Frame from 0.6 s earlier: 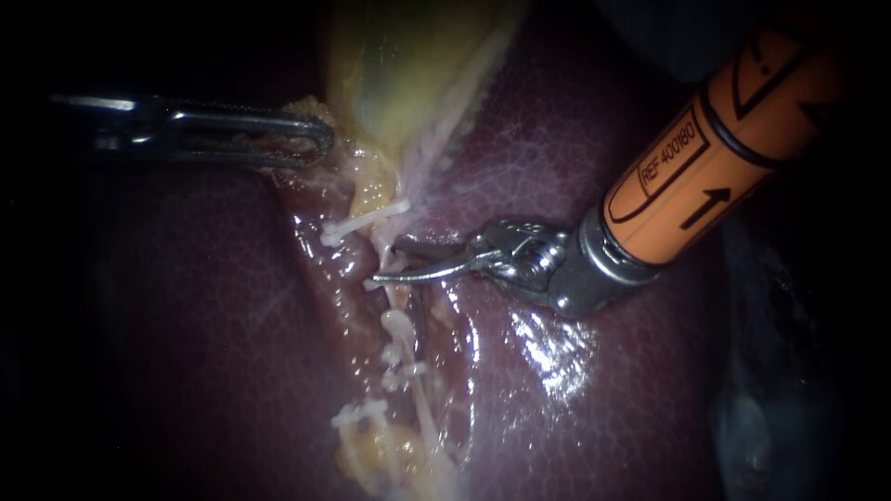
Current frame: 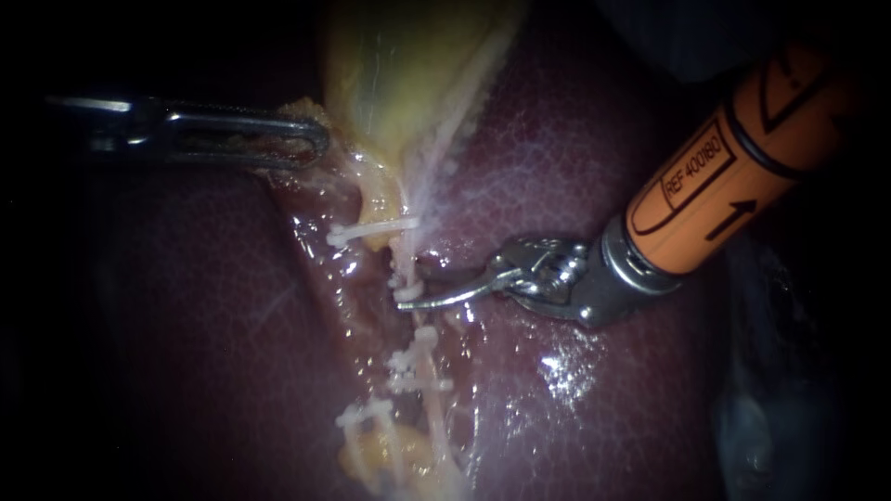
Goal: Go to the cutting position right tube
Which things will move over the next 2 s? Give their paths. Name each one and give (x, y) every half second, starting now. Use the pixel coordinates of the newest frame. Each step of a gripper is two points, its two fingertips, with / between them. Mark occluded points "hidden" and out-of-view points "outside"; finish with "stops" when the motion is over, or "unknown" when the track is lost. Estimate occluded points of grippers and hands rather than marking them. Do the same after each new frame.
right gripper: (398, 306)/(411, 280) (393, 345)/(400, 317) (372, 335)/(376, 312) (361, 345)/(340, 321) (349, 344)/(315, 308)

